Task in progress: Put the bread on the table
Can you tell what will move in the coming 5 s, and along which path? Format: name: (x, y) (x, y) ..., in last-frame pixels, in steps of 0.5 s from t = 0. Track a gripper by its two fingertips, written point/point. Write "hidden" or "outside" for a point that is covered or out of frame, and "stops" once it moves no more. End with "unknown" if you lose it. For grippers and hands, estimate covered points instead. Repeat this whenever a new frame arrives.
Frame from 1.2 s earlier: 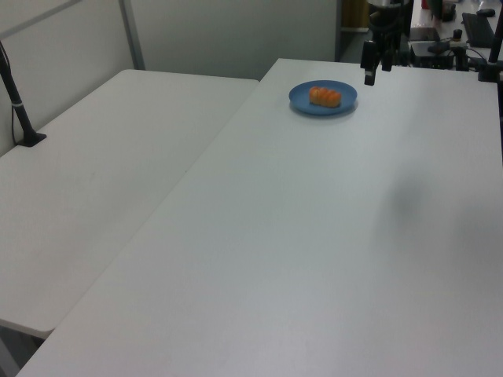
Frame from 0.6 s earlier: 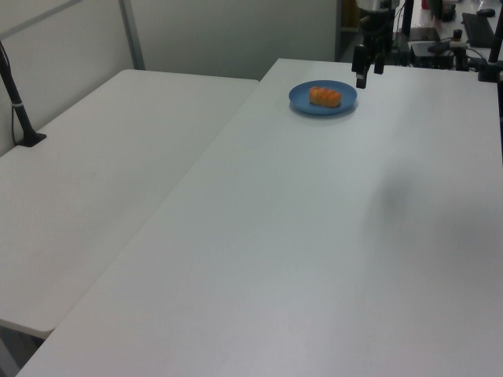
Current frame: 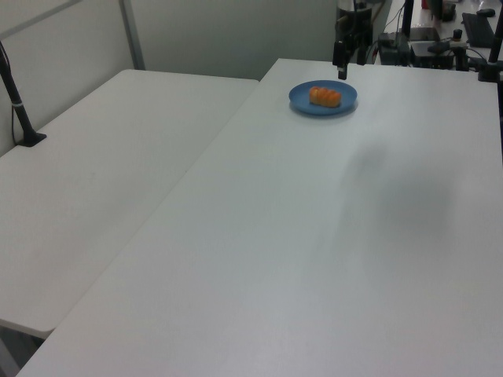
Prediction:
orange bread roll: (325, 97) (325, 97) (325, 97) (325, 97) (325, 97) (325, 96) (328, 84) (331, 66) (334, 75) (350, 114) (369, 157)
gripper: (360, 66)/(343, 79) (350, 69)/(332, 82) (345, 70)/(327, 82) (337, 79)/(318, 91) (335, 86)/(318, 98) (330, 93)/(322, 99) (327, 85)/(325, 87) (331, 65)/(329, 66) (334, 73)/(333, 74) (350, 115)/(349, 117) (371, 162)/(371, 164)

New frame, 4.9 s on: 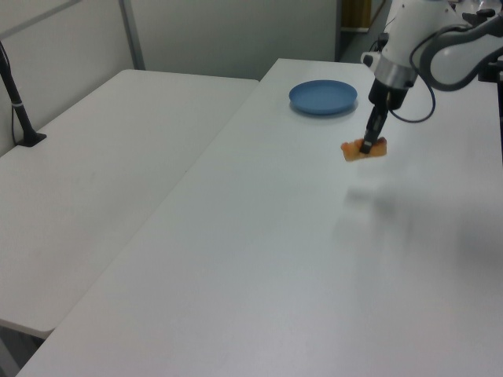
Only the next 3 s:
orange bread roll: (364, 149) (382, 179) (388, 188) stops
gripper: (365, 151)/(364, 153) (383, 179)/(382, 181) (386, 191)/(385, 195) (392, 183)/(386, 205) (390, 168)/(380, 191) (385, 129)/(372, 148) (380, 84)/(369, 99)

